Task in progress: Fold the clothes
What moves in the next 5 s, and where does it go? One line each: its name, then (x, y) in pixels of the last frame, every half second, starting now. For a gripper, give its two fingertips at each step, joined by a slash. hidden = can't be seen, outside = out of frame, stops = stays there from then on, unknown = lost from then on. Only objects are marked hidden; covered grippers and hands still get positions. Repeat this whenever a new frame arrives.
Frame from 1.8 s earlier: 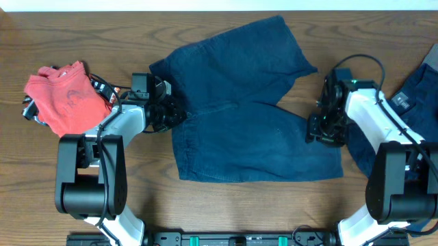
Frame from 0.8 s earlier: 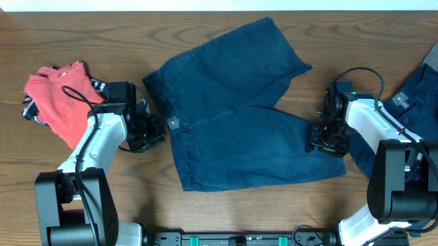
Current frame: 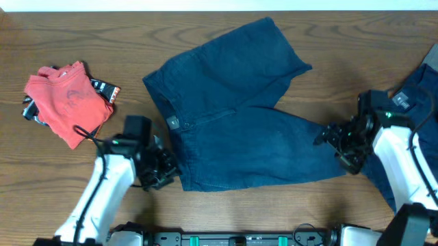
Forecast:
dark blue shorts: (239, 114) (239, 114) (239, 114) (239, 114) (237, 116) (237, 116) (237, 116) (236, 114) (242, 113) (244, 108) (229, 106)
robot's left gripper: (173, 179)/(181, 174) (186, 194)/(196, 186) (183, 193)/(197, 177) (191, 186)/(191, 185) (187, 187)/(187, 187) (186, 187)/(187, 186) (186, 187)/(187, 186) (183, 183)/(184, 182) (173, 173)/(174, 173) (154, 140)/(155, 139) (143, 112)/(144, 111)
robot's right gripper: (316, 143)/(338, 164) (314, 152)/(335, 174) (314, 153)/(336, 175) (313, 160)/(334, 183) (315, 168)/(334, 191) (325, 171)/(337, 189) (335, 167)/(335, 167) (351, 153)/(351, 153) (379, 114)/(379, 114) (351, 53)/(351, 53) (308, 40)/(308, 40)

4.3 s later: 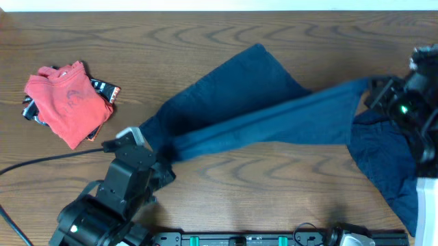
dark blue shorts: (250, 109) (235, 107) (220, 105) (212, 100) (211, 98) (215, 99) (227, 102) (240, 104) (240, 104) (238, 109) (236, 117)
robot's left gripper: (163, 155)/(164, 154) (148, 121)/(149, 120) (130, 106)/(131, 105) (125, 111)/(137, 98) (126, 117)/(145, 98) (137, 137)/(156, 119) (139, 128)/(161, 111) (148, 91)/(170, 76) (163, 94)/(181, 82) (180, 96)/(180, 95) (170, 115)/(170, 114)
robot's right gripper: (370, 73)/(370, 73) (321, 41)/(321, 41) (288, 44)/(288, 44) (275, 41)/(281, 42) (271, 68)/(282, 68) (273, 102)/(279, 102) (311, 115)/(314, 115) (310, 117)/(318, 119) (310, 119)/(317, 121) stops

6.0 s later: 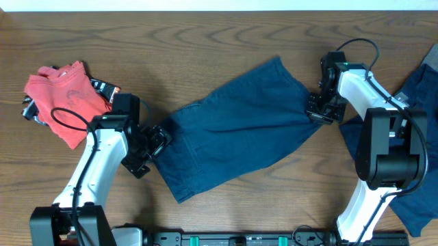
dark blue shorts: (235, 130) (240, 128) (238, 122) (231, 118) (230, 123) (234, 124) (241, 123) (248, 122) (251, 122) stops
robot's left gripper: (149, 169)/(170, 146) (176, 167)/(185, 158) (169, 139)/(170, 138) (171, 117)/(172, 117) (178, 107)/(178, 106) (179, 104)/(179, 104) (189, 100)/(189, 100) (234, 102)/(235, 102) (255, 104)/(256, 104) (241, 100)/(259, 94) (208, 95)/(227, 88)
robot's right gripper: (314, 121)/(318, 122) (314, 121)/(318, 122) (308, 96)/(316, 97) (250, 100)/(257, 99) (204, 136)/(209, 134) (244, 118)/(252, 116) (282, 127)/(290, 126) (278, 129)/(286, 128) (278, 130)/(286, 129) (301, 113)/(308, 114) (281, 105)/(290, 105)

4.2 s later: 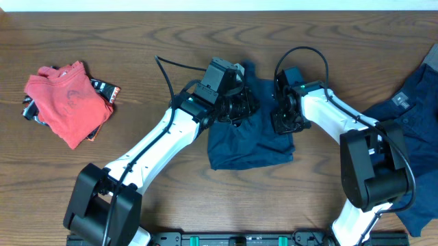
dark blue shorts: (251, 122) (253, 123) (253, 123) (257, 121) (266, 118) (269, 118) (270, 119) (291, 128) (305, 131) (311, 132) (298, 127)
robot's left gripper: (252, 106)/(260, 104) (217, 90)/(236, 83) (208, 105)/(227, 98) (212, 141)/(230, 136) (203, 142)/(229, 135) (216, 93)/(242, 93) (238, 110)/(260, 111) (252, 124)/(267, 125) (263, 132)/(281, 136) (269, 136)/(287, 142) (276, 144)/(276, 145)
robot's right gripper: (279, 131)/(285, 130) (315, 87)/(326, 89) (260, 131)/(269, 130) (260, 156)/(271, 156) (291, 114)/(312, 117) (282, 117)/(304, 119) (282, 119)/(305, 121) (282, 120)/(305, 121) (280, 123)/(303, 124) (288, 125)/(311, 125) (319, 106)/(344, 111)

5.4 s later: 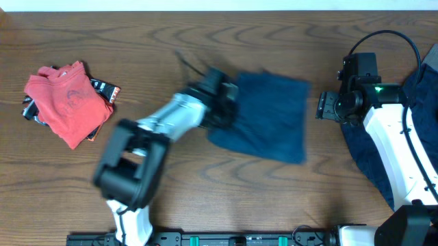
dark blue shorts: (264, 116) (132, 95) (52, 83) (52, 86) stops
robot's left gripper: (226, 121)/(227, 121) (85, 71)/(86, 71) (53, 98)/(55, 96) (50, 121)/(72, 94) (117, 97)/(146, 79) (144, 155)/(179, 150) (128, 146)/(167, 143) (117, 169)/(155, 166) stops
robot's right gripper: (321, 110)/(347, 115) (322, 113)/(348, 119) (322, 113)/(348, 118) (320, 111)/(349, 117) (304, 108)/(336, 116) (296, 138)/(328, 144) (317, 125)/(354, 130) (337, 149)/(378, 155) (332, 169)/(371, 176) (335, 155)/(375, 159) (328, 133)/(369, 132)

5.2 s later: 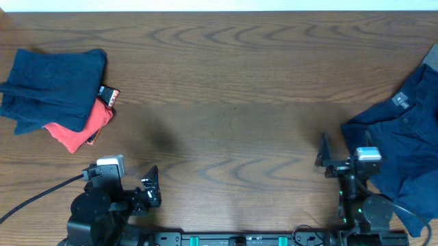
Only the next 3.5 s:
robot's left gripper: (117, 171)/(155, 168) (117, 171)/(155, 168) (117, 171)/(155, 168) (108, 175)/(146, 168) (112, 162)/(146, 153) (114, 142)/(148, 137) stops

